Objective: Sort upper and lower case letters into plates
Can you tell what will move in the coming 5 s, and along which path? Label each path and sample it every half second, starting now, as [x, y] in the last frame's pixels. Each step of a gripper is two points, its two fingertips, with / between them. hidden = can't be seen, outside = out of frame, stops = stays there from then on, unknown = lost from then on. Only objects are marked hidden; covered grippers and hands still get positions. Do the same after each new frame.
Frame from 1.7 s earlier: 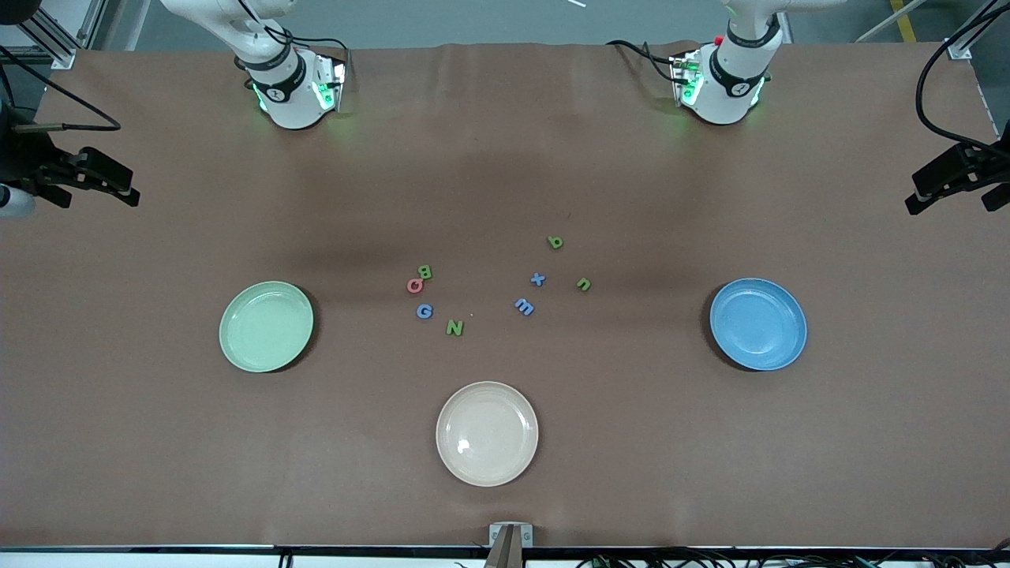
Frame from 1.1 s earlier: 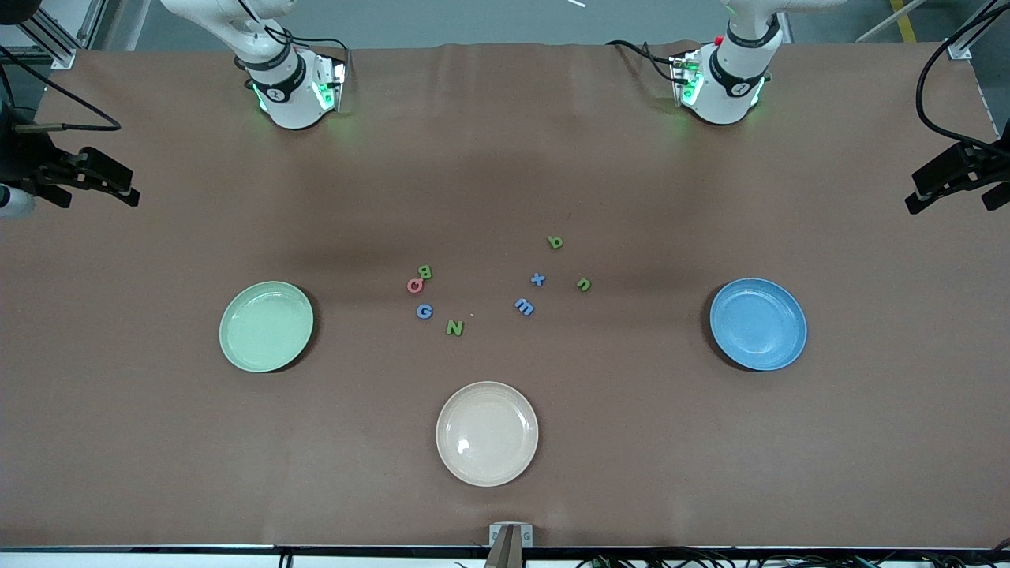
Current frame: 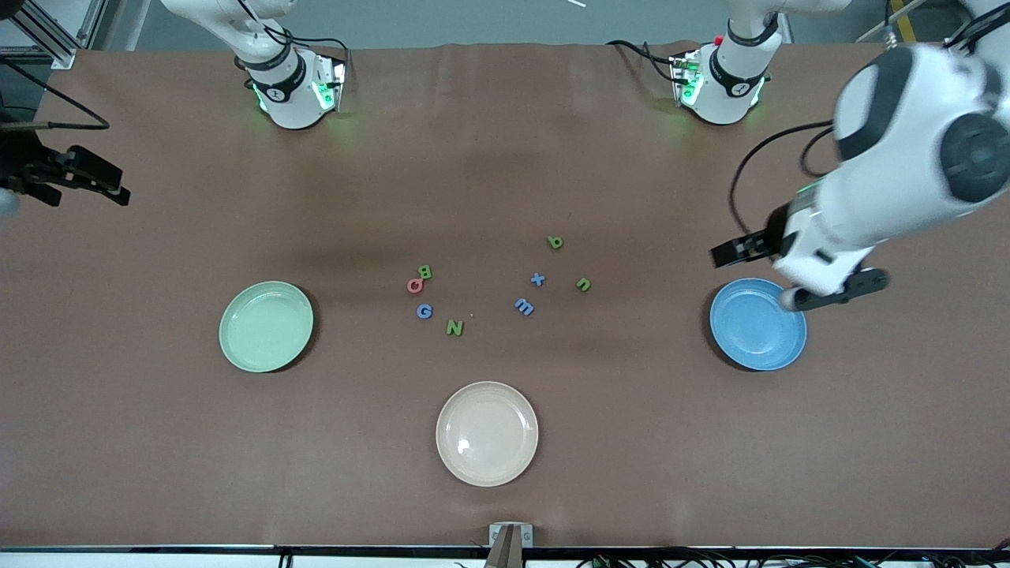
robot's left gripper: [721, 260]/[773, 247] [636, 299]/[680, 277] [595, 296]/[633, 275] [581, 291]/[614, 269] [575, 292]/[604, 270] [574, 298]/[599, 278] [570, 295]/[593, 277] [569, 292]/[590, 276] [571, 292]/[589, 278] stops
robot's right gripper: [63, 201]/[126, 200] [83, 234]/[143, 233] [158, 277]/[210, 281] [276, 287]/[320, 304] [350, 294]/[386, 315] [380, 302]/[411, 321] [394, 308]/[418, 323] [403, 308]/[425, 322] [412, 303]/[434, 317] stops

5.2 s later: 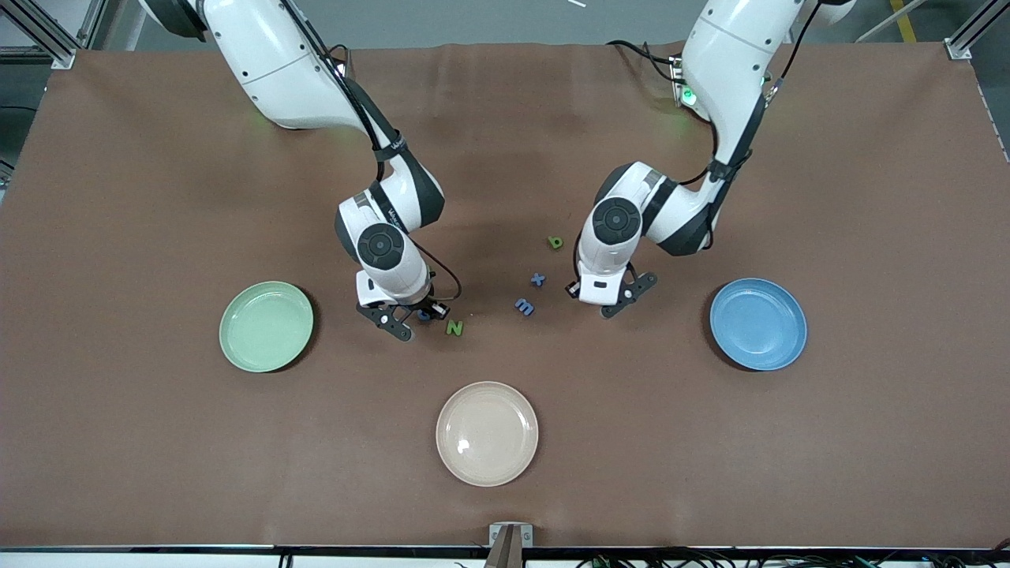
blue letter G: [423, 314] hidden hidden hidden hidden [273, 309] hidden [273, 309] stops
robot's left gripper: [585, 290]/[595, 283] [654, 281]/[666, 276] [742, 280]/[754, 278] [773, 297]/[786, 296] [763, 311]/[775, 310] [760, 312]/[778, 311] [711, 314]/[754, 312] [605, 304]/[648, 304] [539, 300]/[581, 300] [515, 293]/[553, 297] [513, 293]/[548, 305]
robot's right gripper: [422, 305]/[433, 313] [398, 307]/[410, 314] [305, 306]/[319, 311] [270, 305]/[283, 308] [273, 303]/[287, 305] [264, 303]/[283, 308] [263, 301]/[303, 311] [348, 288]/[384, 304] [395, 281]/[426, 299] [404, 285]/[423, 296] [410, 285]/[423, 292]

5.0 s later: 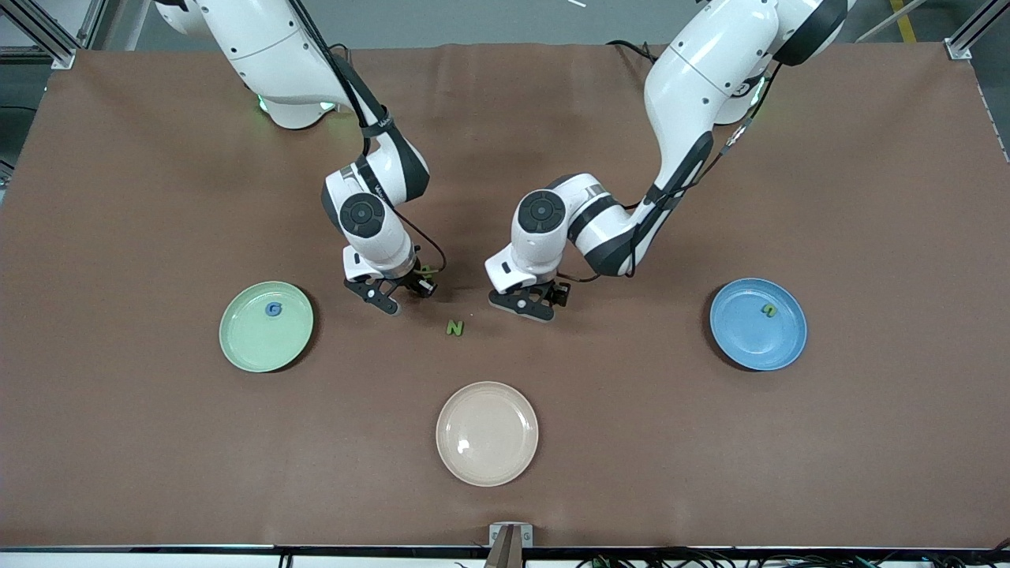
robot's left gripper: [513, 293]/[549, 304] [512, 296]/[543, 309] [512, 296]/[537, 308] [512, 296]/[535, 307] [513, 298]/[532, 307] [514, 303]/[530, 310] [560, 321]/[579, 325] [661, 320]/[681, 319] [724, 302]/[744, 302] [742, 298]/[760, 299] [742, 301]/[760, 302]
robot's right gripper: [410, 285]/[423, 293] [406, 285]/[418, 292] [307, 313]/[322, 318] [224, 328]/[240, 330] [233, 328]/[248, 329] [240, 325]/[255, 327] [234, 318]/[274, 323] [318, 299]/[357, 314] [383, 283]/[416, 306] [398, 270]/[421, 301] [408, 263]/[427, 294]

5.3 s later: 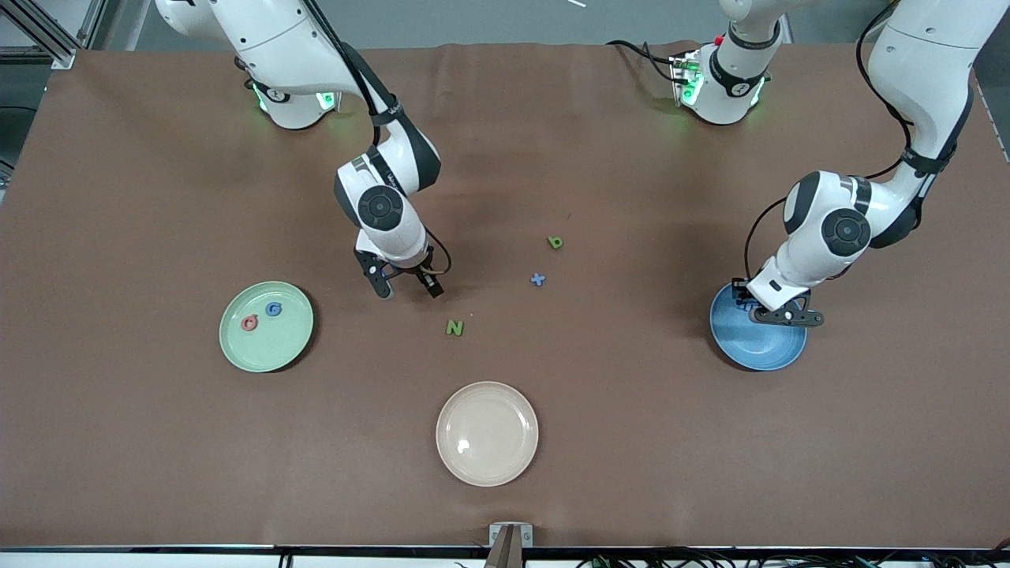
robot's left gripper: [740, 301]/[758, 302] [737, 305]/[768, 308] [712, 309]/[756, 311] [611, 290]/[655, 290] [556, 278]/[598, 278] [526, 286]/[566, 281] [519, 285]/[558, 278] [525, 286]/[552, 281] stops
robot's right gripper: [416, 258]/[434, 288] [418, 262]/[433, 286] [422, 270]/[430, 282] [385, 289]/[396, 300] [291, 318]/[304, 326] [270, 323]/[283, 330] [278, 322]/[291, 328] [267, 315]/[295, 327] [301, 301]/[340, 324] [394, 301]/[425, 329] [430, 303]/[457, 331]

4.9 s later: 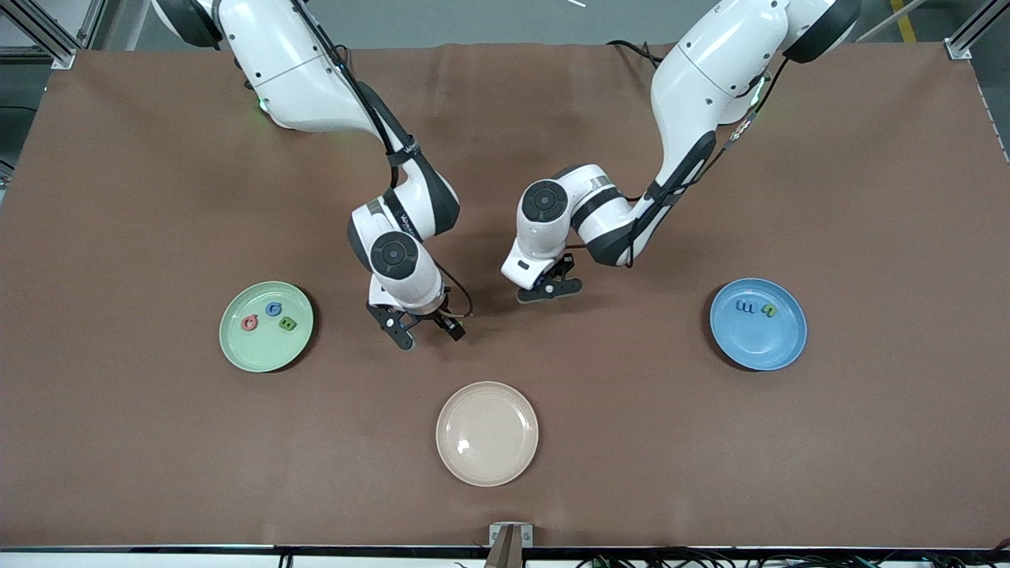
robot's left gripper: [528, 283]/[547, 280] [530, 283]/[544, 280] [541, 285]/[555, 281] [594, 304]/[610, 301] [683, 302]/[700, 301] [749, 306]/[766, 307] [772, 331]/[787, 334] [771, 338]/[787, 340] [764, 338]/[793, 343] [724, 318]/[770, 322] [641, 289]/[686, 282]
robot's right gripper: [428, 302]/[454, 331] [430, 309]/[467, 322] [441, 308]/[480, 313] [433, 317]/[471, 323] [439, 322]/[473, 329] [450, 328]/[464, 331] [441, 329]/[454, 332] [441, 329]/[454, 332] [423, 322]/[438, 323] [381, 332]/[396, 336] [397, 324]/[411, 328]

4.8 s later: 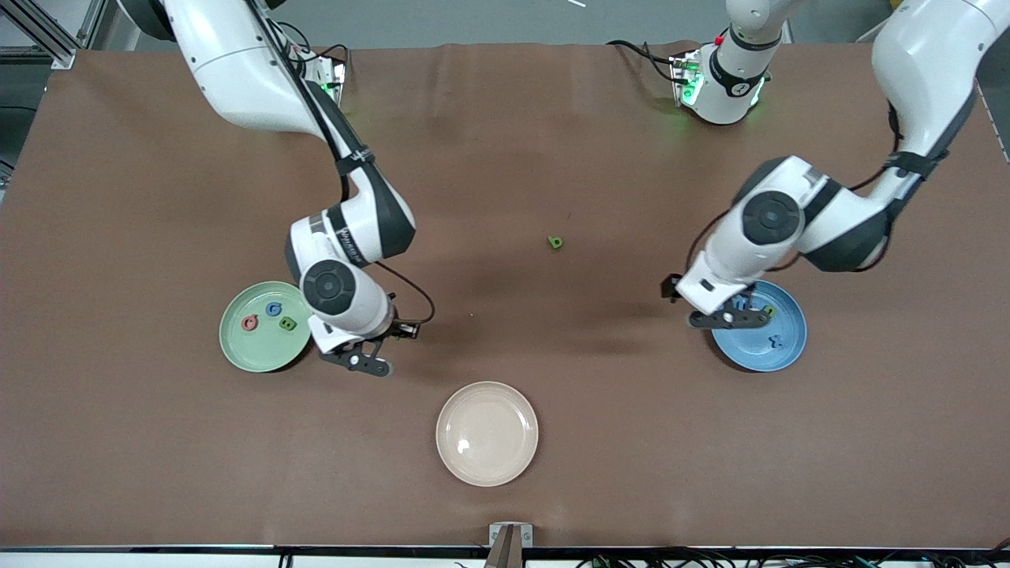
robot's left gripper: [673, 298]/[720, 297] [592, 272]/[632, 255] [557, 266]/[591, 245] [547, 261]/[578, 238] [536, 248]/[567, 227] [544, 262]/[575, 245] [542, 261]/[573, 243] [538, 255]/[568, 239] [544, 253]/[561, 243] [547, 251]/[557, 246] [560, 268]/[569, 261]
robot's right gripper: [388, 328]/[402, 332] [385, 326]/[400, 329] [297, 340]/[313, 341] [239, 353]/[254, 352] [256, 346]/[271, 345] [230, 334]/[268, 329] [221, 339]/[264, 333] [188, 326]/[235, 323] [149, 310]/[202, 311] [117, 308]/[175, 310] [98, 315]/[157, 318]

